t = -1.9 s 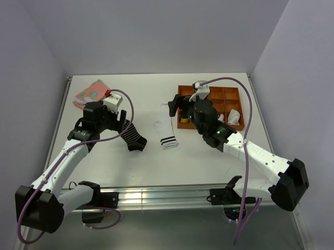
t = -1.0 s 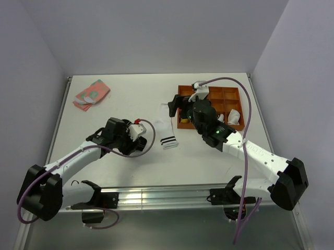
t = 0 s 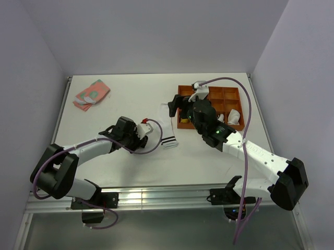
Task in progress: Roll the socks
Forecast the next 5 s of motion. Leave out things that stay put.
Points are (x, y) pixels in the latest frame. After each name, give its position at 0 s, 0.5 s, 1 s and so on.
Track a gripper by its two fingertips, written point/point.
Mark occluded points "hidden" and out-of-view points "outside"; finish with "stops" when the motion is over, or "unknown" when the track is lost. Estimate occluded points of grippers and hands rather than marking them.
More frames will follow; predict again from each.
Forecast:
black sock with white stripes: (134, 137) (134, 137) (135, 137) (134, 136) (131, 142) (131, 144) (131, 144) (131, 144) (131, 144) (133, 146) (137, 142)
robot's left gripper: (134, 140)/(139, 147) (136, 140)/(140, 147) (141, 145)/(141, 145) (135, 143)/(135, 143) (133, 153)/(133, 153) (132, 155)/(132, 155) (132, 155)/(132, 155) (132, 155)/(132, 155) (132, 154)/(132, 154) (132, 146)/(134, 148) (117, 127)/(120, 129)
robot's right gripper: (170, 102)/(187, 101) (170, 102)/(187, 101) (169, 102)/(187, 101) (160, 112)/(175, 106) (140, 143)/(149, 135) (135, 158)/(142, 149) (132, 154)/(138, 147) (134, 155)/(138, 150) (136, 154)/(137, 153) (139, 156)/(139, 156) (144, 154)/(144, 154)

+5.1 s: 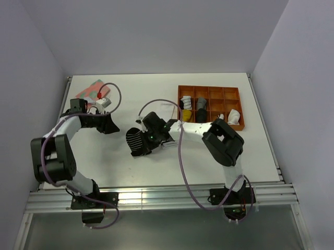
black sock with white stripes: (137, 142) (139, 139) (140, 140) (141, 142) (141, 143) (141, 146) (141, 152) (138, 153) (135, 153) stops
robot's left gripper: (116, 127)/(119, 129) (130, 140)/(133, 148) (137, 146)/(140, 156) (140, 148)/(142, 157) (141, 151)/(142, 159) (143, 152)/(144, 155) (144, 159)/(144, 160) (136, 161)/(136, 161) (134, 161)/(134, 162) stops
robot's right gripper: (144, 152)/(144, 152) (146, 152)/(146, 152) (147, 153)/(147, 153) (147, 153)/(147, 153) (148, 154)/(148, 154) (148, 156)/(148, 156) (149, 152)/(153, 153) (156, 143)/(160, 143) (143, 152)/(148, 147) (134, 167)/(139, 157) (136, 165)/(141, 155)

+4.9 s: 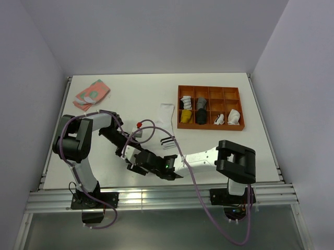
robot's left gripper: (133, 161)/(133, 162) (133, 162)/(133, 162) (133, 161)/(133, 162) (133, 155)/(133, 157) (127, 142)/(128, 145) (125, 137)/(128, 141) (128, 143)/(131, 146) (130, 144)/(130, 144) (136, 139)/(136, 139) (137, 137)/(137, 137) (134, 131)/(137, 133)
robot's right gripper: (136, 165)/(141, 155) (135, 168)/(139, 158) (138, 162)/(139, 159) (139, 161)/(139, 160) (140, 162)/(141, 161) (141, 162)/(141, 161) (141, 162)/(141, 161) (139, 165)/(139, 163) (140, 163)/(141, 162) (138, 161)/(139, 161) (141, 162)/(142, 161)

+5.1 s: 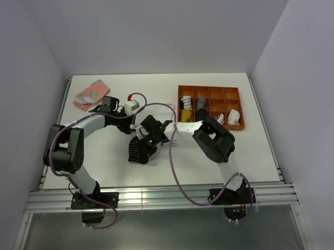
black sock with white stripes: (138, 150) (138, 147) (138, 146) (138, 146) (138, 146) (139, 146) (139, 146) (136, 146) (132, 151) (132, 153) (132, 154)
robot's left gripper: (133, 128)/(137, 131) (121, 126)/(125, 131) (130, 147)/(132, 156) (137, 149)/(138, 157) (137, 150)/(139, 157) (138, 153)/(139, 155) (138, 154)/(138, 154) (133, 154)/(133, 154) (130, 158)/(130, 158) (129, 160)/(129, 160) (129, 160)/(129, 160)
robot's right gripper: (141, 162)/(142, 162) (143, 158)/(143, 158) (143, 156)/(144, 156) (143, 156)/(144, 156) (144, 156)/(144, 156) (143, 157)/(145, 156) (145, 156)/(150, 154) (150, 148)/(155, 146) (141, 154)/(146, 149) (131, 167)/(135, 159) (131, 166)/(134, 158)

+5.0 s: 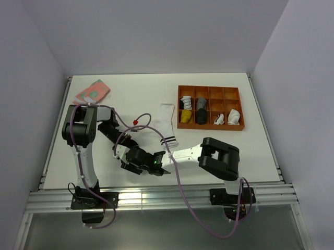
robot's left gripper: (129, 160)/(129, 161) (129, 161)/(129, 161) (131, 154)/(131, 154) (129, 147)/(130, 148) (122, 131)/(123, 132) (112, 122)/(115, 124) (127, 140)/(129, 148) (132, 152)/(132, 161) (133, 156)/(133, 164) (134, 157)/(134, 162) (135, 159)/(135, 160)
robot's right gripper: (132, 167)/(135, 159) (130, 163)/(132, 159) (133, 160)/(134, 158) (140, 165)/(141, 164) (141, 163)/(142, 162) (138, 162)/(139, 162) (137, 161)/(138, 161) (138, 161)/(138, 160) (138, 161)/(138, 160) (138, 161)/(138, 161) (137, 160)/(141, 159)

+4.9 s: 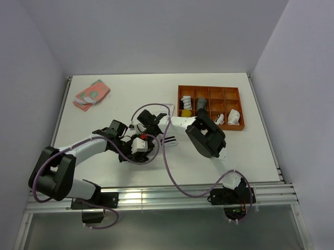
robot's left gripper: (135, 159)/(135, 160) (136, 161)/(136, 162) (132, 160)/(132, 160) (131, 159)/(131, 160) (130, 162)/(130, 163) (130, 162)/(130, 162) (131, 161)/(131, 161) (132, 146)/(132, 147) (121, 128)/(122, 129) (107, 119)/(109, 121) (123, 139)/(126, 145)
robot's right gripper: (137, 160)/(140, 159) (145, 154)/(151, 152) (154, 148)/(160, 147) (145, 152)/(150, 148) (133, 161)/(137, 153) (135, 168)/(139, 158) (137, 163)/(137, 162) (137, 162)/(138, 161) (138, 162)/(139, 161) (138, 160)/(139, 160) (137, 159)/(138, 158)

